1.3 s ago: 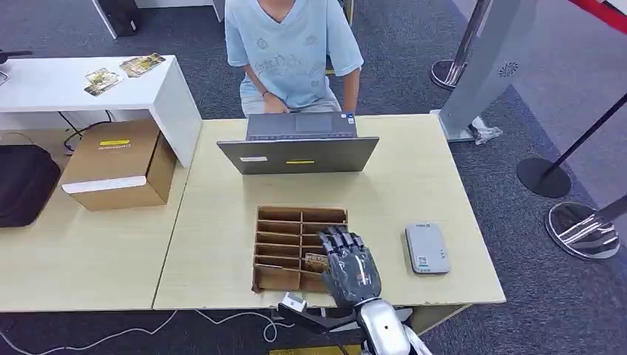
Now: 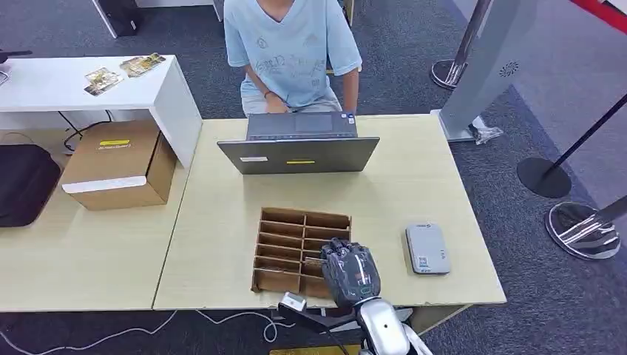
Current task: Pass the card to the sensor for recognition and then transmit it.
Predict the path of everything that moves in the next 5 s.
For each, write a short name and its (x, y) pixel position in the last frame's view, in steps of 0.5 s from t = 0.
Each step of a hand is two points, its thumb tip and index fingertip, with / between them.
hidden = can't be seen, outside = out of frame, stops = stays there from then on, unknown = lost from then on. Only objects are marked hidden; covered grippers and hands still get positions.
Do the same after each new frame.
yellow printed card: (318, 263) (315, 266) (312, 266) (307, 260) (312, 253) (315, 223) (306, 157) (296, 91) (301, 76) (311, 75) (311, 77)
right robot hand: (324, 266)/(325, 251) (321, 269)/(320, 258) (320, 270)/(316, 262) (320, 267)/(313, 261) (330, 261)/(323, 253) (336, 232)/(330, 225) (324, 165)/(319, 157) (313, 98)/(308, 89) (316, 82)/(312, 73) (323, 78)/(320, 70) (325, 80)/(323, 71)
human hand on the left: (289, 110)/(284, 116) (289, 110)/(284, 116) (289, 110)/(284, 116) (289, 110)/(284, 116) (289, 110)/(284, 116) (289, 110)/(284, 116) (289, 110)/(284, 116) (289, 110)/(284, 116) (292, 86)/(292, 96) (295, 56)/(301, 71) (302, 75)/(308, 82)

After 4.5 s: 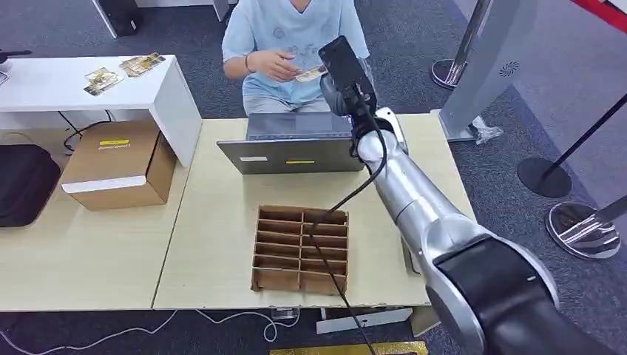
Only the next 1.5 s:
yellow printed card: (311, 75) (311, 77) (310, 77) (268, 52)
right robot hand: (323, 78)/(320, 70) (325, 80)/(323, 71) (318, 85)/(328, 72) (308, 91)/(334, 75)
human hand on the left: (295, 56)/(301, 71) (302, 75)/(308, 82) (299, 77)/(305, 84) (258, 50)/(266, 57)

